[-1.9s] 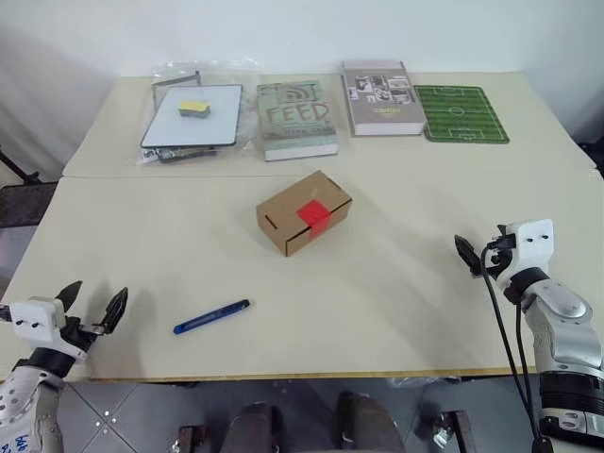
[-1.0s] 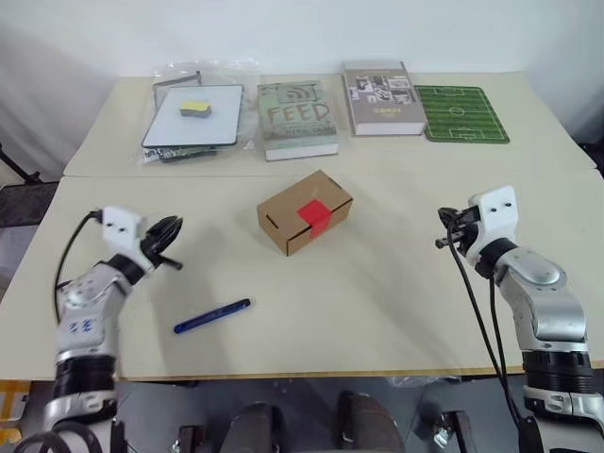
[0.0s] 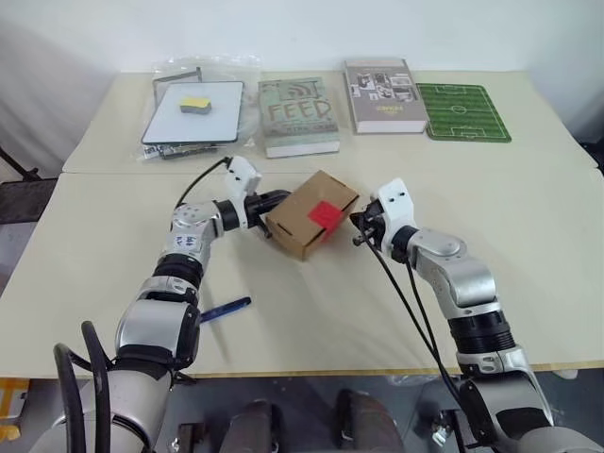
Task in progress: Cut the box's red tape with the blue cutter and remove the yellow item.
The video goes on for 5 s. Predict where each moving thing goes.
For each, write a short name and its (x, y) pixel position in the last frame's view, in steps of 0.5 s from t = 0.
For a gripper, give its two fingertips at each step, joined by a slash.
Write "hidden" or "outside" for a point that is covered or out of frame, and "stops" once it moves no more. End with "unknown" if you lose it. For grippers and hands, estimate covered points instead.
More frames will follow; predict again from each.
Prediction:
cardboard box with red tape: (311, 214) (336, 225) (361, 237) (366, 239) (374, 246) (388, 267) (394, 278) (393, 277) stops
left gripper: (288, 192)/(291, 195) (291, 192)/(293, 195) (294, 192)/(295, 195) (318, 193)/(319, 195) (336, 203)/(337, 207) (343, 232)/(343, 236) (325, 245)/(327, 252) (278, 235)/(287, 251) (232, 226)/(247, 250) (203, 253)/(220, 285) (200, 300)/(209, 343)
right gripper: (349, 217)/(353, 214) (392, 208)/(396, 206) (436, 200)/(440, 197) (406, 252)/(409, 249) (397, 286)/(400, 282) (418, 306)/(421, 302) (429, 304)/(435, 296) (425, 274)/(440, 256) (421, 244)/(445, 216) (396, 230)/(421, 197) (390, 239)/(412, 207)

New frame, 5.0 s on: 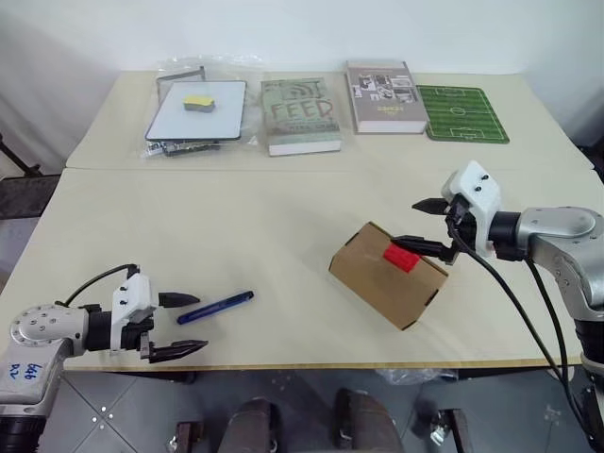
blue cutter: (215, 308) (212, 311) (215, 314) (219, 318) (223, 321) (227, 324) (228, 326) (228, 326) (233, 328) stops
left gripper: (200, 300)/(209, 343) (196, 305)/(199, 332) (202, 312)/(203, 328) (207, 318)/(206, 328) (211, 321)/(210, 331) (215, 324)/(214, 333) (216, 325)/(216, 334) (216, 325)/(216, 334) (222, 327)/(221, 337) stops
right gripper: (390, 239)/(412, 207) (390, 239)/(412, 207) (376, 250)/(395, 213) (331, 264)/(343, 223) (302, 286)/(310, 260) (273, 307)/(277, 297) (254, 321)/(256, 316) (246, 325)/(248, 320) (263, 317)/(265, 312) (261, 320)/(263, 315) (248, 322)/(250, 317)

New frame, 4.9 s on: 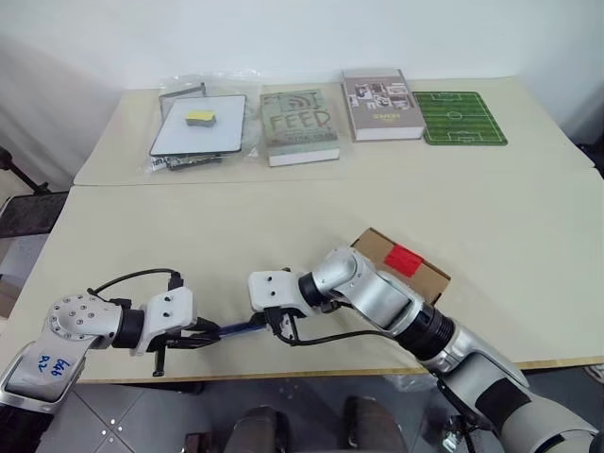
blue cutter: (233, 328) (233, 329) (246, 324) (260, 285) (277, 250) (280, 249) (282, 248) (300, 223) (360, 178) (409, 199) (424, 221)
left gripper: (222, 327)/(221, 337) (222, 327)/(221, 337) (234, 322)/(233, 332) (248, 285)/(250, 293) (264, 251)/(267, 260) (268, 249)/(272, 258) (271, 248)/(276, 257) (231, 247)/(252, 272) (320, 237)/(338, 260) (371, 265)/(376, 272) (379, 272)/(381, 275)
right gripper: (250, 322)/(252, 317) (241, 324)/(243, 319) (252, 300)/(254, 296) (307, 226)/(316, 215) (288, 236)/(296, 231) (287, 242)/(291, 237) (288, 244)/(290, 240) (308, 220)/(310, 216) (374, 177)/(375, 172) (424, 200)/(425, 194) (437, 223)/(438, 217)

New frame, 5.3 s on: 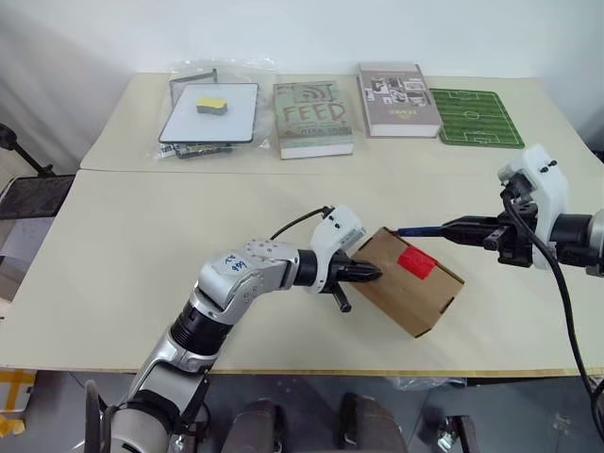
cardboard box with red tape: (403, 281) (406, 282) (412, 286) (416, 290) (414, 293) (419, 295) (417, 294) (417, 295) (418, 295) (415, 291) (401, 280)
blue cutter: (428, 231) (439, 241) (448, 247) (456, 254) (457, 259) (469, 273) (481, 287) (494, 291) (503, 226) (497, 255) (492, 255)
left gripper: (380, 271)/(382, 275) (384, 270)/(386, 274) (389, 270)/(391, 274) (393, 270)/(395, 274) (397, 270)/(397, 275) (404, 272)/(405, 276) (403, 272)/(404, 276) (403, 272)/(404, 276) (405, 272)/(406, 276) (402, 269)/(403, 273) (389, 256)/(390, 261)
right gripper: (440, 233)/(441, 227) (450, 242)/(451, 237) (460, 248)/(461, 243) (469, 254)/(470, 249) (470, 261)/(471, 255) (481, 279)/(484, 272) (494, 294)/(498, 287) (510, 297)/(514, 291) (519, 235)/(524, 229) (502, 267)/(510, 261) (505, 263)/(535, 254)

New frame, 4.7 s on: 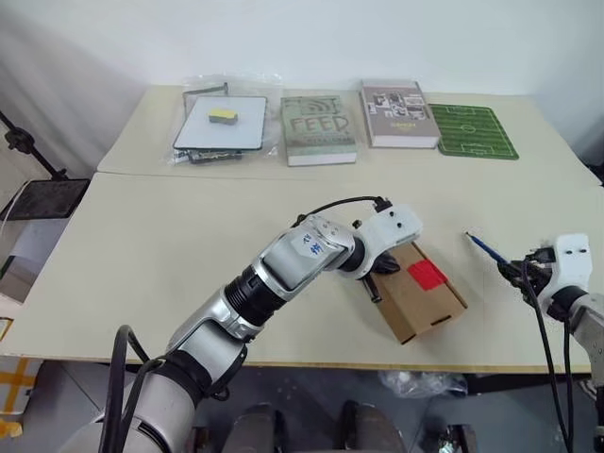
cardboard box with red tape: (411, 288) (394, 274) (396, 272) (391, 276) (383, 280) (380, 280) (380, 280) (387, 281) stops
blue cutter: (493, 254) (491, 257) (496, 259) (502, 261) (504, 262) (504, 262) hidden hidden (498, 261) stops
left gripper: (399, 265)/(400, 270) (380, 248)/(381, 253) (343, 237)/(345, 241) (339, 244)/(340, 248) (339, 245)/(340, 249) (325, 223)/(326, 226) (367, 257)/(369, 260) (369, 265)/(371, 268) (367, 265)/(369, 269) (368, 266)/(369, 270) (372, 265)/(373, 270)
right gripper: (498, 266)/(506, 260) (512, 260)/(561, 249) (483, 253)/(499, 248) (439, 256)/(442, 252) (414, 258)/(418, 254) (442, 237)/(452, 228) (412, 280)/(438, 253) (420, 298)/(446, 267) (432, 310)/(452, 279) (415, 293)/(422, 284) (412, 281)/(415, 277)

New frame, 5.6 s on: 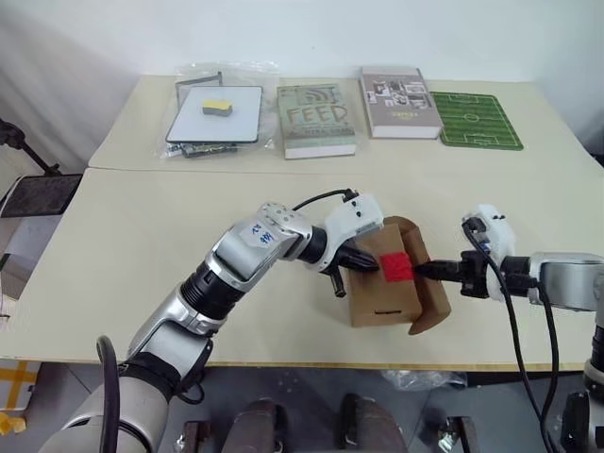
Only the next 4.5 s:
cardboard box with red tape: (395, 275) (400, 257) (401, 245) (401, 244) (401, 244) (394, 256) (391, 266) (397, 259) (406, 255) (408, 255)
blue cutter: (494, 259) (496, 259) (496, 260) (496, 260) (491, 258) (494, 260) (505, 265) hidden (502, 263) (502, 263)
left gripper: (377, 264)/(379, 269) (362, 260)/(363, 264) (356, 254)/(358, 257) (389, 229)/(391, 233) (383, 248)/(384, 252) (329, 257)/(331, 260) (324, 275)/(325, 279) (323, 267)/(325, 271) (306, 243)/(307, 246) (343, 220)/(352, 247)
right gripper: (413, 270)/(416, 267) (420, 241)/(423, 238) (421, 223)/(425, 221) (421, 222)/(425, 219) (422, 223)/(426, 220) (446, 245)/(449, 243) (428, 266)/(436, 259) (427, 256)/(457, 234) (456, 239)/(494, 220) (458, 245)/(492, 220)

